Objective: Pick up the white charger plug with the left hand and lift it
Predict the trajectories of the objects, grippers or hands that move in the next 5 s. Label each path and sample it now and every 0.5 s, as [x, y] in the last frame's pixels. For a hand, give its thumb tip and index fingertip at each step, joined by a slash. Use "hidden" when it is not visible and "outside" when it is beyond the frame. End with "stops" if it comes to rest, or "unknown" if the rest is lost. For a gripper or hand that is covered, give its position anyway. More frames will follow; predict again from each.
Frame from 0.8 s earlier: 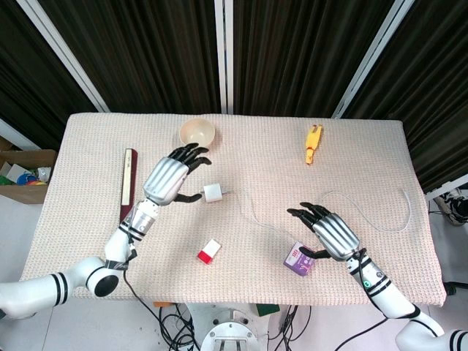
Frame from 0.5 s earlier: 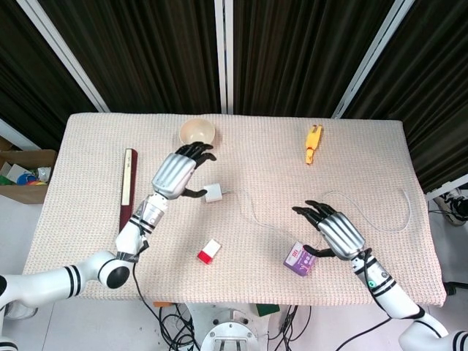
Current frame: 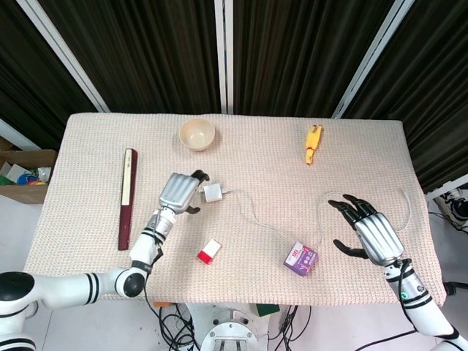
white charger plug: [213, 193] [213, 189] [213, 187] [213, 187] [214, 185] [222, 191] [230, 196] [236, 196] stops
left robot hand: [200, 209]/[208, 180] [205, 199]/[209, 170] [212, 197]/[210, 172] [215, 196]/[211, 176] [216, 194]/[211, 175] [224, 201]/[219, 181] [233, 206]/[227, 185] [238, 207]/[233, 186] stops
right robot hand: [333, 241]/[328, 202] [336, 242]/[331, 203] [336, 242]/[333, 204] [337, 242]/[335, 203] [339, 239]/[337, 202] [305, 211]/[303, 185] [272, 198]/[271, 182] [252, 200]/[253, 189] [250, 202]/[250, 192] stops

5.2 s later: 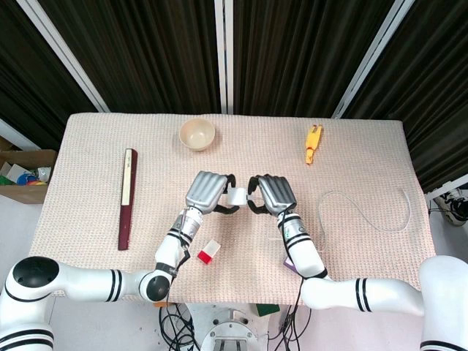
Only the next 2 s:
white charger plug: [237, 196] [227, 192] [207, 192] [203, 189] [203, 187]
left robot hand: [238, 207]/[233, 186] [229, 203]/[224, 183] [205, 201]/[207, 182] [168, 194]/[171, 169] [107, 211]/[106, 182]
right robot hand: [249, 201]/[249, 194] [260, 199]/[261, 192] [263, 195]/[264, 189] [286, 188]/[285, 160] [352, 210]/[358, 168]

